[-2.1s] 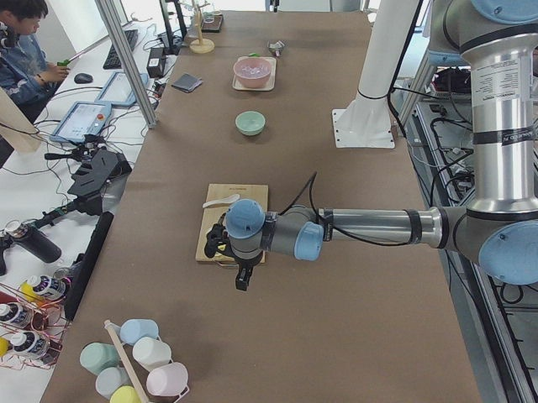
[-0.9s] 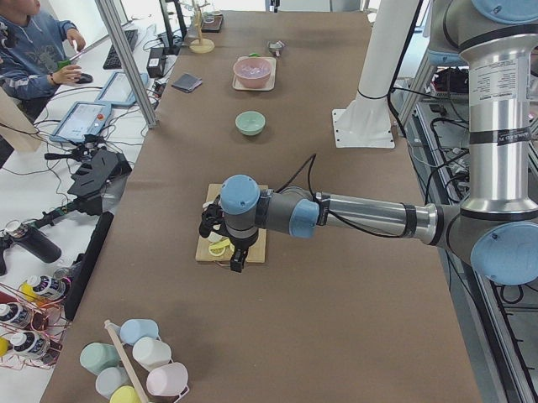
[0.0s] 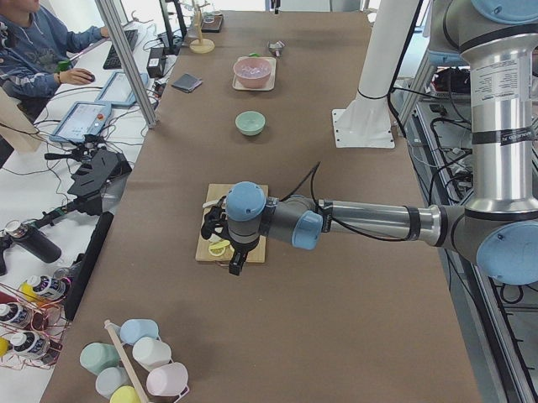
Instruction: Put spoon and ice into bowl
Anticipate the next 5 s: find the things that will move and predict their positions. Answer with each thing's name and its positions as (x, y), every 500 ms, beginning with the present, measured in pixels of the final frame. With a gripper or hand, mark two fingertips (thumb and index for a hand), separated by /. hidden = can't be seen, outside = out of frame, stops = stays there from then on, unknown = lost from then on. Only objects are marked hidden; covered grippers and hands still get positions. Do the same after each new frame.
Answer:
white spoon: (222, 201) (222, 201) (222, 201) (222, 201) (222, 201) (222, 201) (221, 194) (227, 171) (239, 134) (243, 127) (244, 127)
hand on the left: (85, 71)/(94, 76) (84, 71)/(93, 76) (84, 71)/(92, 76) (84, 71)/(92, 76) (84, 71)/(92, 76) (84, 71)/(92, 76) (83, 70)/(91, 75) (81, 68)/(89, 72) (81, 66)/(88, 69) (75, 65)/(83, 69) (67, 65)/(77, 70)
hand on the right: (108, 35)/(115, 33) (108, 35)/(115, 33) (108, 35)/(115, 33) (108, 35)/(115, 33) (108, 35)/(115, 33) (108, 35)/(115, 33) (108, 35)/(115, 33) (106, 36)/(113, 34) (100, 37)/(108, 36) (96, 40)/(105, 39) (94, 43)/(102, 42)
robot's left gripper: (238, 268)/(249, 241) (237, 257)/(243, 230) (232, 215)/(234, 193) (226, 202)/(226, 188) (222, 202)/(223, 191) (222, 204)/(223, 195) (222, 202)/(222, 198) (224, 166)/(223, 162) (241, 132)/(241, 128) (250, 125)/(249, 121) (251, 126)/(248, 111)
robot's right gripper: (277, 13)/(273, 8) (275, 14)/(271, 10) (271, 14)/(268, 12) (265, 21)/(264, 18) (262, 32)/(262, 29) (262, 37)/(262, 33) (262, 37)/(262, 33) (260, 39)/(261, 35) (259, 51)/(260, 45) (259, 54)/(260, 48) (258, 58)/(258, 52)

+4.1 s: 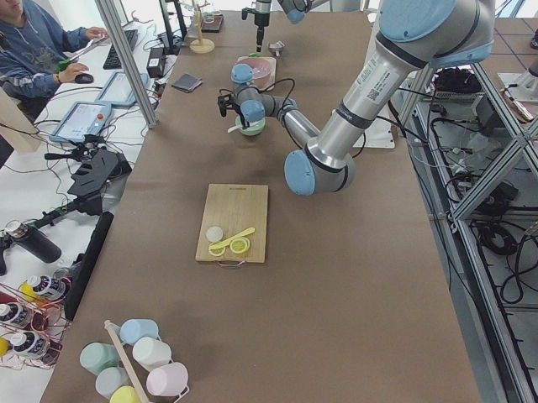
clear ice cube: (251, 70) hidden hidden hidden hidden (251, 70) (251, 70) (251, 70) (251, 70) (251, 70) (252, 84)
green-handled rod: (85, 51) (85, 51) (84, 52) (84, 52) (85, 49) (85, 45) (80, 39) (71, 30) (69, 28) (80, 37) (85, 43)
hand on the left: (81, 65)/(88, 69) (73, 65)/(82, 69) (66, 64)/(75, 70) (58, 64)/(69, 70) (59, 70)/(67, 73) (61, 77)/(67, 77) (60, 74)/(65, 74) (57, 66)/(63, 68) (57, 61)/(63, 66) (59, 64)/(66, 68) (61, 67)/(67, 70)
hand on the right: (98, 37)/(107, 36) (96, 40)/(104, 40) (93, 43)/(101, 43) (90, 47)/(99, 47) (92, 39)/(100, 38) (94, 31)/(103, 28) (85, 33)/(93, 32) (69, 41)/(75, 45) (60, 48)/(66, 54) (63, 52)/(71, 56) (65, 56)/(73, 59)
robot's left gripper: (244, 129)/(244, 125) (251, 126)/(249, 119) (251, 126)/(248, 110) (250, 127)/(247, 110) (250, 128)/(246, 112) (245, 130)/(241, 113) (241, 136)/(238, 117) (241, 138)/(237, 119) (238, 135)/(235, 116) (227, 136)/(226, 114) (231, 162)/(233, 138)
robot's right gripper: (259, 52)/(260, 46) (259, 55)/(259, 48) (258, 60)/(258, 53) (255, 65)/(255, 60) (256, 68)/(256, 63) (256, 69)/(257, 64) (257, 70)/(257, 66) (257, 71)/(257, 67) (256, 71)/(256, 69) (252, 68)/(252, 66) (252, 79)/(253, 78)

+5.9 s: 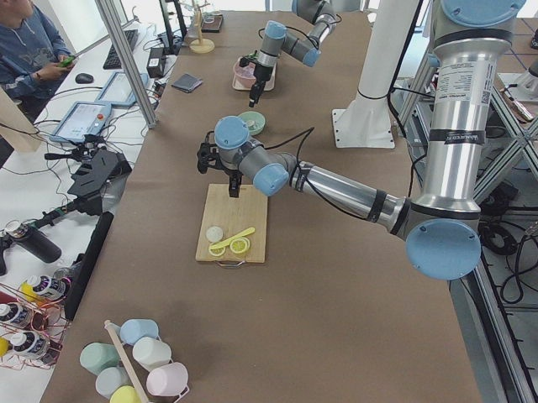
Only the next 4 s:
robot's left gripper: (236, 192)/(239, 167) (234, 202)/(238, 177) (225, 242)/(233, 216) (221, 272)/(231, 244) (232, 296)/(242, 266) (241, 307)/(250, 276) (241, 306)/(250, 276) (242, 307)/(251, 276) (238, 299)/(248, 269)
robot's right gripper: (251, 107)/(255, 103) (253, 78)/(257, 73) (256, 43)/(255, 36) (263, 20)/(259, 14) (269, 16)/(265, 10) stops

